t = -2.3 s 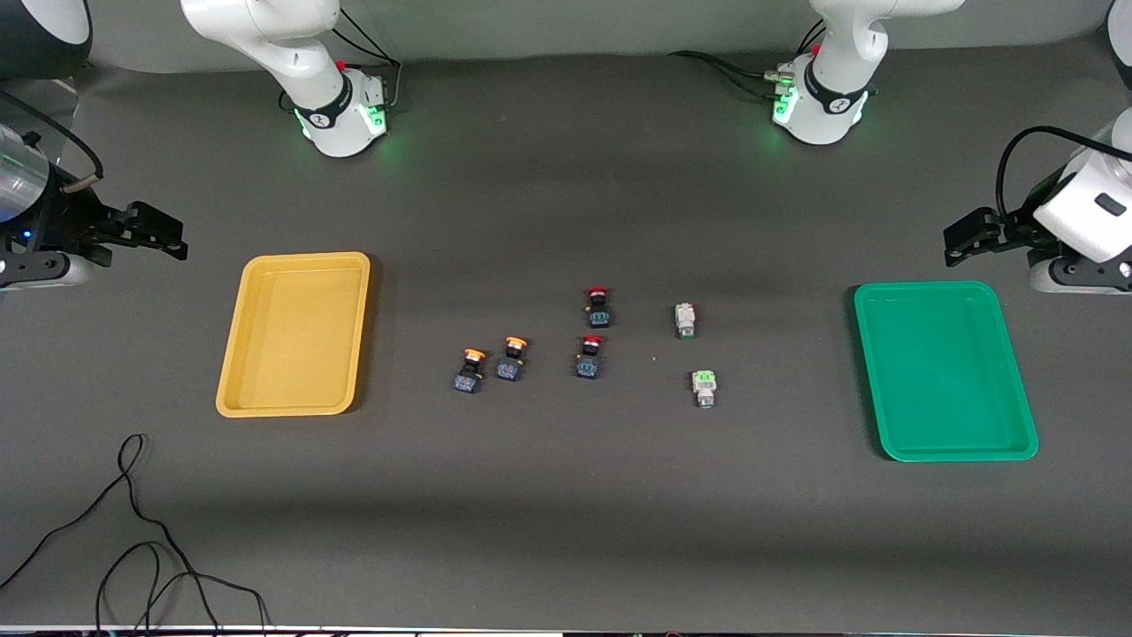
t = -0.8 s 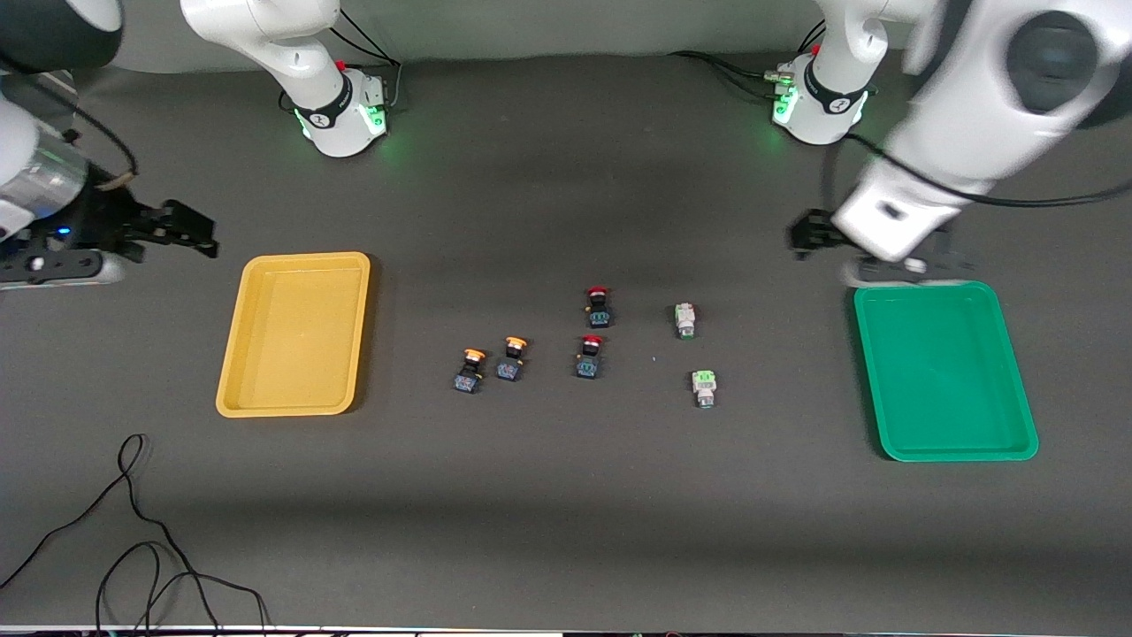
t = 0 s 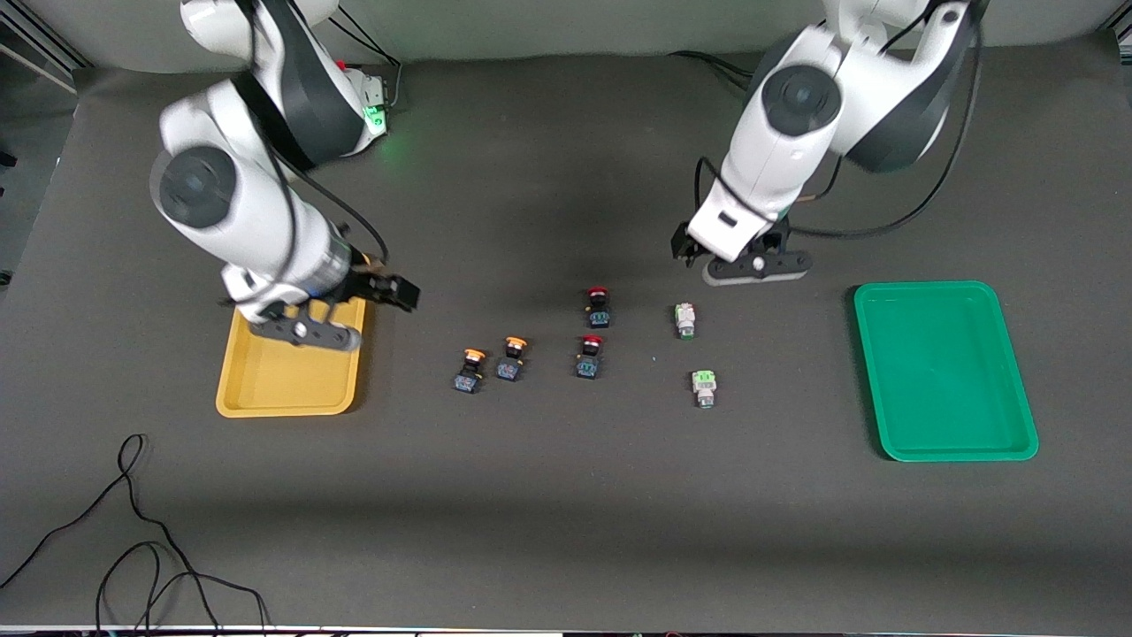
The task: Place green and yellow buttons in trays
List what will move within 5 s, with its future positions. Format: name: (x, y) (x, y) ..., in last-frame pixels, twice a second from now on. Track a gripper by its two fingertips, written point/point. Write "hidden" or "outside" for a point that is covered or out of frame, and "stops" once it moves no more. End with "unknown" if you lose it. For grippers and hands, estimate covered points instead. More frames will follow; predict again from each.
yellow-capped black button: (469, 370) (469, 370) (469, 370) (467, 369) (448, 356) (408, 336) (305, 320) (295, 334) (329, 341) (338, 343) (340, 343)
green and white button: (685, 318) hidden hidden hidden hidden (774, 307) (927, 348) (921, 379) (909, 383) (909, 382) hidden
robot's left gripper: (689, 263)/(747, 257) (671, 308)/(720, 303) (659, 323)/(704, 319) (672, 323)/(691, 321) (693, 314)/(711, 311) (781, 315)/(801, 310) (940, 343)/(961, 340) (895, 381)/(912, 380) (897, 387)/(934, 385) (952, 381)/(1014, 378) (785, 376)/(842, 377)
robot's right gripper: (352, 298)/(409, 307) (412, 352)/(461, 364) (433, 369)/(476, 382) (444, 373)/(480, 383) (456, 379)/(475, 385) (395, 340)/(417, 347) (286, 326)/(310, 330) (290, 343)/(310, 345) (325, 349)/(344, 350) (317, 346)/(351, 347) (257, 313)/(305, 315)

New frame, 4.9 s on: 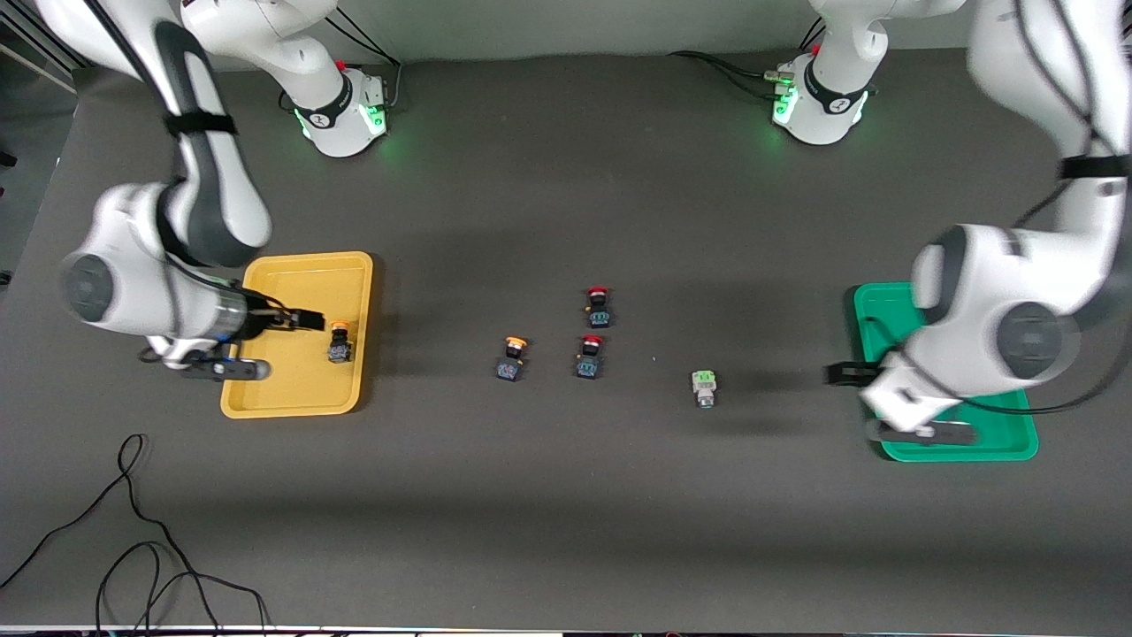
yellow-capped black button: (511, 359) (511, 359) (511, 359) (511, 359) (512, 359) (504, 355) (430, 337) (347, 322) (252, 318) (239, 335) (277, 351)
green and white button: (704, 387) (704, 387) hidden hidden hidden hidden hidden (932, 360) (1020, 372) (972, 377) (969, 377)
robot's left gripper: (834, 380)/(892, 382) (705, 362)/(760, 359) (692, 387)/(742, 384) (687, 388)/(735, 384) (688, 385)/(726, 381) (697, 387)/(717, 384) (747, 373)/(770, 367) (959, 349)/(985, 346) (1004, 368)/(1027, 368) (964, 378)/(1001, 380) (1050, 359)/(1116, 361)
robot's right gripper: (274, 323)/(320, 325) (278, 304)/(329, 312) (412, 321)/(461, 337) (462, 356)/(507, 372) (487, 360)/(529, 373) (500, 362)/(519, 368) (468, 352)/(489, 359) (323, 323)/(346, 329) (249, 322)/(272, 323) (233, 341)/(253, 340) (274, 355)/(293, 354)

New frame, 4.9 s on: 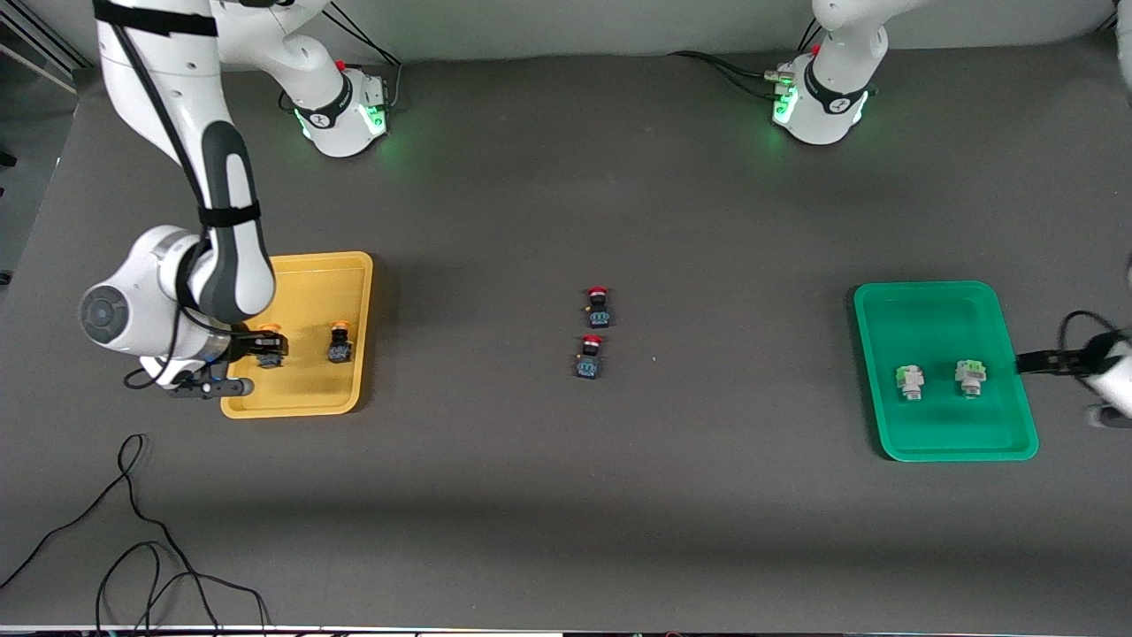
robot's left gripper: (1021, 368)/(1081, 370) (1104, 310)/outside (1017, 257)/(1097, 261) (943, 244)/(1021, 250) (949, 245)/(1026, 250) stops
robot's right gripper: (264, 351)/(284, 351) (284, 357)/(302, 356) (251, 356)/(293, 351) (179, 322)/(226, 315) (115, 273)/(177, 269) (89, 265)/(156, 261) (103, 267)/(171, 262) (103, 265)/(172, 262) (86, 252)/(159, 247) (91, 253)/(166, 247) (83, 260)/(160, 255)

